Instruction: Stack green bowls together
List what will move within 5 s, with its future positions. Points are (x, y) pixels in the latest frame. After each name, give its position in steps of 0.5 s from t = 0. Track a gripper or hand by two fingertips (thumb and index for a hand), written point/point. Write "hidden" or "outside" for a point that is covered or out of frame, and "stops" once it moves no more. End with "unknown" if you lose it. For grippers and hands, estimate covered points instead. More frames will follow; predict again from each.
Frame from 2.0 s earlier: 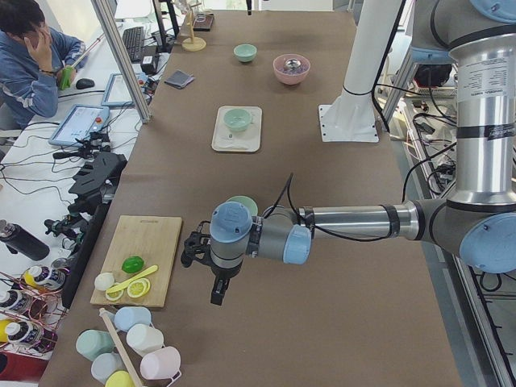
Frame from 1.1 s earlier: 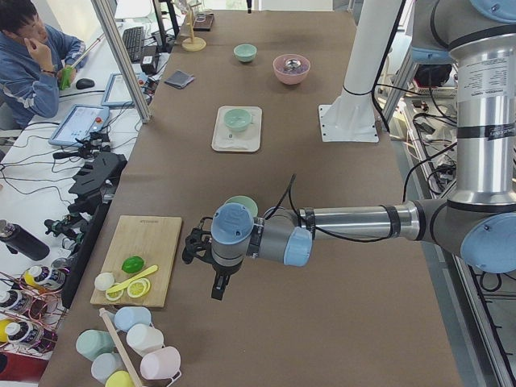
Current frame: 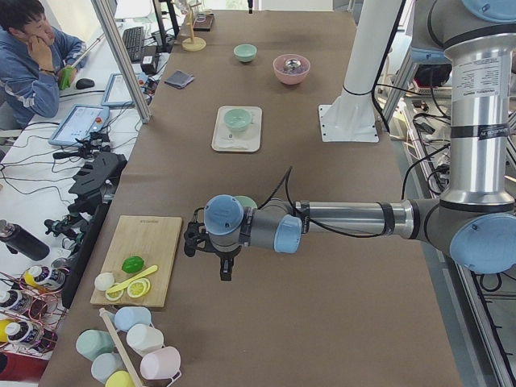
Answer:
green bowl: (245, 53) (245, 53) (245, 53) (245, 53) (245, 53) (245, 53) (245, 53) (243, 54) (237, 60) (231, 70) (233, 82)
green bowl: (240, 212) (240, 212) (240, 212) (240, 212) (240, 212) (240, 212) (240, 212) (240, 212) (240, 212) (239, 209) (236, 190)
hand on the left: (29, 42)/(34, 35) (23, 43)/(31, 40) (19, 43)/(28, 43) (17, 43)/(27, 43) (16, 43)/(25, 43) (17, 45)/(27, 44) (20, 48)/(30, 46) (19, 49)/(29, 47) (19, 51)/(29, 49) (20, 52)/(31, 49) (27, 49)/(39, 45)
robot's left gripper: (227, 273)/(230, 245) (229, 269)/(232, 241) (232, 248)/(234, 222) (236, 242)/(239, 217) (230, 235)/(233, 211) (227, 233)/(230, 210) (225, 231)/(228, 208) (221, 229)/(224, 206) (233, 231)/(237, 212) (239, 231)/(242, 219) (239, 219)/(240, 219)
robot's right gripper: (248, 11)/(247, 5) (247, 10)/(246, 4) (247, 10)/(246, 3) (246, 13)/(245, 7) (244, 29)/(243, 23) (239, 42)/(238, 36) (240, 46)/(239, 41) (240, 45)/(239, 45) (230, 47)/(230, 47) (232, 62)/(233, 62) (236, 73)/(236, 73)

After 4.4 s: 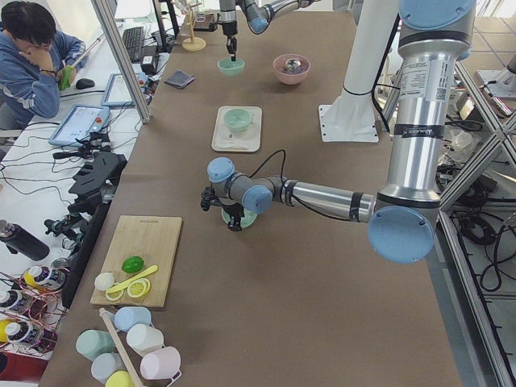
green bowl: (231, 67) (232, 79) (234, 91) (235, 102) hidden hidden hidden hidden (237, 118) stops
green bowl: (239, 213) (237, 195) (234, 176) (231, 159) (232, 146) (233, 133) (233, 122) (235, 117) (236, 111) stops
hand on the left: (19, 53)/(30, 50) (26, 50)/(37, 46) (33, 46)/(44, 41) (38, 43)/(50, 37) (33, 43)/(47, 33) (28, 43)/(44, 29) (24, 43)/(43, 27) (24, 42)/(43, 26) (24, 41)/(43, 26) (27, 42)/(43, 28) (32, 44)/(44, 34)
robot's left gripper: (238, 232)/(242, 216) (240, 224)/(241, 222) (233, 194)/(234, 193) (234, 173)/(234, 172) (234, 168)/(234, 167) (233, 153)/(233, 152) (238, 127)/(238, 126) (241, 114)/(241, 113) (241, 113)/(241, 112) (238, 120)/(237, 112) (230, 136)/(229, 118)
robot's right gripper: (231, 59)/(232, 59) (235, 70)/(235, 70) (240, 86)/(240, 86) (237, 97)/(237, 97) (235, 102)/(236, 102) (232, 94)/(237, 91) (227, 69)/(233, 66) (226, 53)/(231, 50) (228, 49)/(232, 46) (230, 49)/(233, 46) (228, 43)/(231, 40)

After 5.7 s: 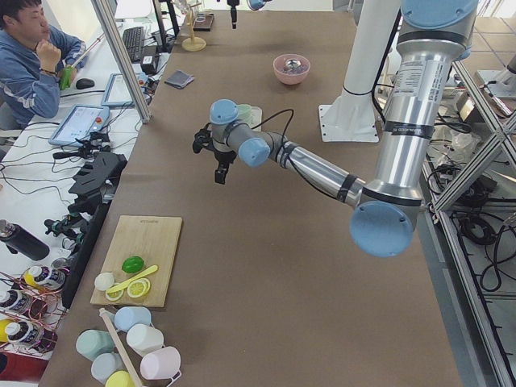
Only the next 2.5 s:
hand on the left: (40, 46)/(44, 40) (39, 46)/(44, 40) (39, 46)/(44, 40) (39, 45)/(44, 40) (39, 45)/(44, 40) (58, 59)/(66, 59)
robot's left gripper: (222, 184)/(230, 165) (223, 231)/(235, 209) (243, 264)/(252, 239) (250, 276)/(256, 249) (252, 276)/(257, 249) (253, 269)/(259, 242)
robot's right gripper: (231, 26)/(230, 22) (235, 16)/(233, 10) (237, 12)/(235, 5) (231, 8)/(229, 2) stops

